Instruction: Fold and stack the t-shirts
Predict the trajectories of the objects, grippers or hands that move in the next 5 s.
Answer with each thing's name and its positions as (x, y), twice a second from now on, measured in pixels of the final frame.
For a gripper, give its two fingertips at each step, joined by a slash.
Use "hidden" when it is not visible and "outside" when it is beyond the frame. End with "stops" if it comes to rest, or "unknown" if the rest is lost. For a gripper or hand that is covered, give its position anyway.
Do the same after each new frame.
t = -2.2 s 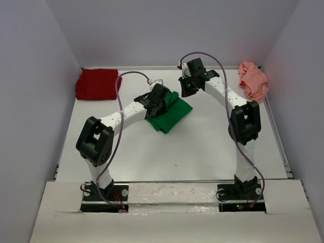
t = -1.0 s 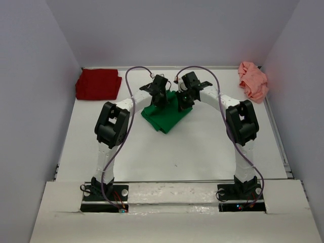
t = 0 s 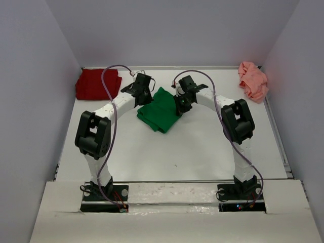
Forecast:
robot's left gripper: (148, 101)/(148, 101) (145, 113)/(145, 113) (139, 118)/(139, 118) (140, 117)/(140, 117) (142, 111)/(142, 111) (147, 108)/(147, 108) (150, 100)/(150, 100) (148, 100)/(148, 100) (141, 88)/(146, 87) (125, 98)/(129, 97) (126, 103)/(133, 102)
robot's right gripper: (176, 115)/(176, 115) (176, 115)/(176, 115) (176, 109)/(176, 109) (172, 101)/(172, 101) (173, 109)/(173, 109) (177, 114)/(177, 114) (175, 124)/(175, 124) (175, 122)/(175, 122) (178, 110)/(181, 109) (182, 106)/(186, 105) (186, 106)/(189, 105)

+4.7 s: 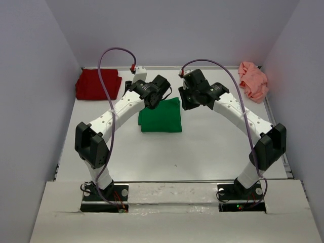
green t-shirt: (160, 115) (160, 115) (160, 115) (160, 115) (160, 115) (171, 115) (177, 115) (177, 115) (170, 110) (153, 101) (141, 90)
robot's left gripper: (123, 98)/(127, 97) (115, 111)/(126, 107) (132, 110)/(142, 105) (133, 123)/(141, 117) (137, 119)/(144, 113) (154, 117)/(162, 112) (157, 118)/(163, 113) (161, 116)/(161, 116) (155, 109)/(155, 109) (139, 91)/(139, 91) (129, 83)/(129, 83)
robot's right gripper: (183, 106)/(187, 105) (189, 107)/(192, 106) (194, 107)/(197, 106) (194, 106)/(198, 105) (194, 106)/(197, 105) (195, 105)/(199, 104) (195, 105)/(199, 104) (196, 105)/(200, 103) (197, 108)/(201, 106) (195, 110)/(199, 108) (194, 112)/(198, 111)

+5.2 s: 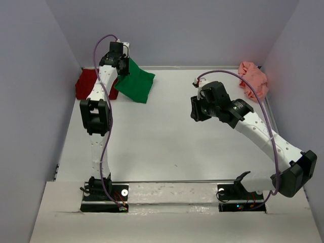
green t-shirt: (135, 82) (125, 79) (119, 75) (115, 74) (109, 69) (105, 70) (101, 78) (97, 81) (95, 82) stops
robot's left gripper: (126, 74)/(126, 74) (114, 73)/(114, 73) (109, 67)/(109, 67) (105, 67)/(105, 67) (101, 61)/(101, 61) (99, 61)/(100, 61) (92, 76)/(93, 76) (76, 85)/(81, 83) (81, 80)/(96, 76) (90, 65)/(106, 61) (101, 76)/(114, 72)
robot's right gripper: (191, 115)/(195, 114) (188, 119)/(192, 117) (186, 123)/(190, 122) (186, 125)/(189, 124) (185, 126)/(188, 125) (185, 126)/(188, 125) (186, 126)/(189, 125) (185, 127)/(189, 126) (185, 131)/(188, 129) (181, 127)/(184, 126) (184, 125)/(187, 123)

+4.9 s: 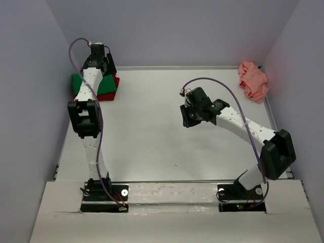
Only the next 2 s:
robot's left gripper: (101, 76)/(113, 72) (106, 84)/(119, 80) (110, 86)/(125, 83) (119, 87)/(135, 85) (118, 92)/(135, 90)
robot's right gripper: (183, 125)/(186, 124) (186, 123)/(189, 121) (187, 120)/(192, 118) (188, 116)/(193, 114) (193, 117)/(198, 116)

